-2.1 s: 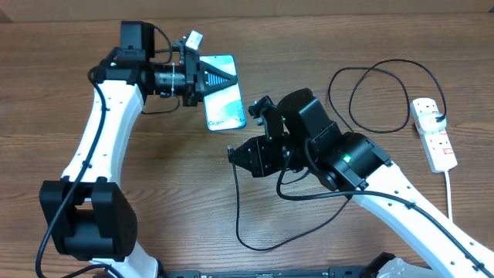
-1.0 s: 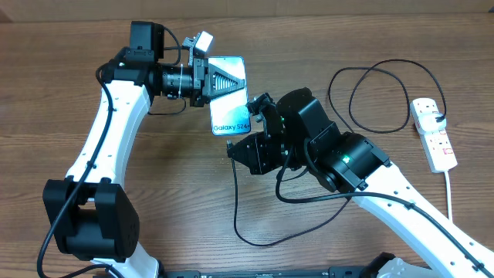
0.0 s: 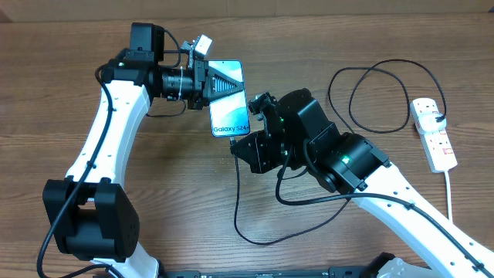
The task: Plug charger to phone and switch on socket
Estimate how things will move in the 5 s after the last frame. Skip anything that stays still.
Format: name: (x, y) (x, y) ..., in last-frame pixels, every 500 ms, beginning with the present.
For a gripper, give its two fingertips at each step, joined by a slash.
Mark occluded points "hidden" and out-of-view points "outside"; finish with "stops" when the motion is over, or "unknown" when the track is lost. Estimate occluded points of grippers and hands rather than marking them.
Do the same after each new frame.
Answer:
Galaxy smartphone: (228, 98) (228, 97) (228, 97) (229, 99) (231, 101) (231, 103) (229, 102) (233, 108) stops
black charger cable plug: (233, 144) (233, 144) (232, 143) (234, 145) (236, 146) (235, 147) (233, 148) (235, 153) stops
robot's left gripper: (240, 88)/(240, 88) (240, 88)/(240, 88) (239, 88)/(239, 88) (240, 89)/(240, 89) (244, 93)/(244, 93) (243, 95)/(243, 95) (242, 95)/(242, 95) (241, 97)/(241, 97) (247, 103)/(247, 103) (248, 100)/(248, 100) (248, 99)/(248, 99)
robot's right gripper: (237, 149)/(237, 149) (237, 148)/(237, 148) (236, 147)/(236, 147) (237, 147)/(237, 147) (240, 149)/(240, 149) (238, 148)/(238, 148) (236, 148)/(236, 148) (233, 138)/(235, 137) (231, 128)/(255, 124) (231, 157)/(254, 152) (233, 160)/(257, 157)

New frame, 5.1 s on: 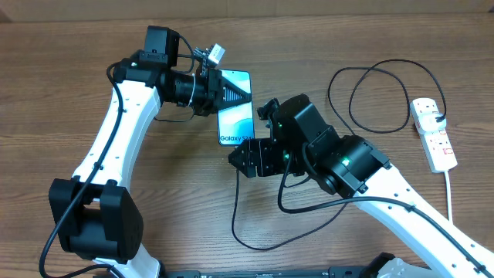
Galaxy smartphone: (235, 107) (235, 107) (235, 107) (235, 107) (235, 107) (235, 107) (236, 108) (236, 110) (237, 114) stops
black charger cable plug: (237, 153) (238, 153) (238, 152) (239, 152) (239, 152) (239, 152) (238, 154) (238, 156) (237, 160) stops
robot's left gripper: (248, 99)/(248, 99) (248, 99)/(248, 99) (248, 99)/(248, 99) (248, 99)/(248, 99) (248, 98)/(248, 98) (248, 98)/(248, 98) (249, 99)/(250, 99) (250, 103)/(250, 103) (249, 107)/(249, 106) (250, 112)/(250, 112) (252, 110)/(252, 110)
robot's right gripper: (233, 160)/(257, 157) (231, 160)/(249, 158) (232, 156)/(247, 155) (230, 159)/(242, 158) (231, 160)/(242, 159) (234, 160)/(235, 160) (234, 161)/(235, 161) (233, 163)/(233, 163) (232, 165)/(232, 165) (224, 142)/(259, 140) (229, 143)/(264, 139)

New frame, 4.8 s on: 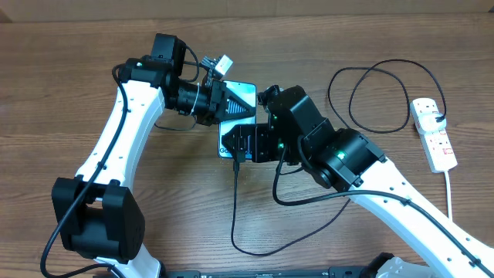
Galaxy smartphone: (237, 120) (239, 112) (241, 108) (241, 108) (242, 107) (241, 109) (241, 110) (242, 111) (242, 112) (243, 104) (251, 109)
black charger cable plug: (236, 165) (238, 158) (241, 155) (241, 155) (241, 154) (240, 156) (241, 158) (242, 158) (242, 159) (243, 154) (249, 159)
robot's left gripper: (252, 111)/(252, 111) (253, 104)/(253, 104) (256, 99)/(256, 99) (256, 99)/(256, 99) (256, 98)/(256, 98) (255, 103)/(255, 103) (256, 104)/(257, 104) (256, 105)/(256, 105) (254, 103)/(254, 103) (256, 94)/(256, 94) (275, 106)/(275, 106)
robot's right gripper: (227, 142)/(262, 139) (235, 162)/(270, 158) (242, 172)/(264, 170) (231, 166)/(244, 164) (237, 164)/(237, 164) (237, 165)/(237, 165) (239, 165)/(239, 165) (236, 163)/(242, 162) (246, 130)/(277, 130) (269, 125)/(287, 119) (259, 130)/(267, 126)

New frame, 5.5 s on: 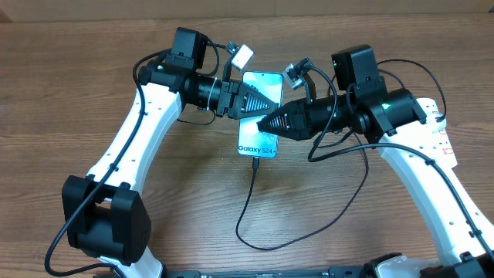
Galaxy smartphone: (260, 114) (259, 111) (258, 108) (257, 104) (255, 103) (255, 102) (260, 103) (264, 103) (265, 107) (259, 114) (246, 125)
black charger cable plug: (255, 164) (255, 161) (254, 157) (254, 154) (253, 152) (253, 151) (256, 150) (258, 149) (258, 150) (254, 154) (243, 162)
robot's left gripper: (276, 106)/(276, 106) (276, 106)/(276, 106) (276, 100)/(276, 100) (271, 95)/(271, 95) (269, 93)/(269, 93) (269, 93)/(269, 93) (267, 92)/(267, 92) (264, 95)/(270, 87) (236, 100)/(259, 89) (169, 113)/(205, 105) (160, 113)/(197, 105)
robot's right gripper: (261, 127)/(262, 126) (259, 132)/(266, 129) (258, 126)/(267, 125) (257, 118)/(264, 119) (258, 117)/(262, 118) (255, 119)/(260, 119) (254, 119)/(255, 119) (260, 117)/(260, 117) (266, 120)/(266, 120) (265, 130)/(265, 131) (250, 136)/(250, 136)

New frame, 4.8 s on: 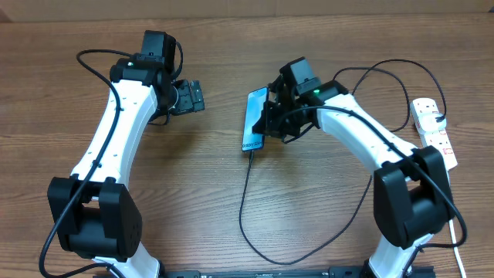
Galaxy smartphone: (255, 119) (231, 134) (226, 136) (227, 133) (228, 130) (230, 130) stops
black charger cable plug: (251, 156) (232, 171) (228, 172) (229, 169) (231, 164) stops
robot's right gripper: (256, 131)/(256, 131) (233, 146)/(233, 146) (230, 147)/(230, 147) (227, 146)/(227, 146) (231, 138)/(233, 139) (231, 139)/(239, 139) (230, 139)/(244, 140) (231, 139)/(247, 140) (234, 138)/(250, 139) (296, 119)/(319, 123) (400, 110)/(434, 135)

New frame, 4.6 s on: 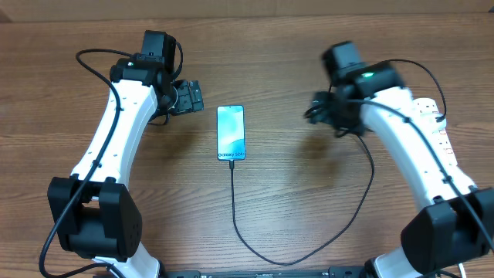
robot's right gripper: (316, 119)/(346, 127) (418, 108)/(449, 135) (480, 120)/outside (470, 123)/outside (452, 135)/(480, 162) (448, 131)/(475, 157) (447, 131)/(473, 157) (445, 131)/(471, 158) (444, 132)/(469, 159) (441, 133)/(466, 160) (436, 136)/(461, 163)

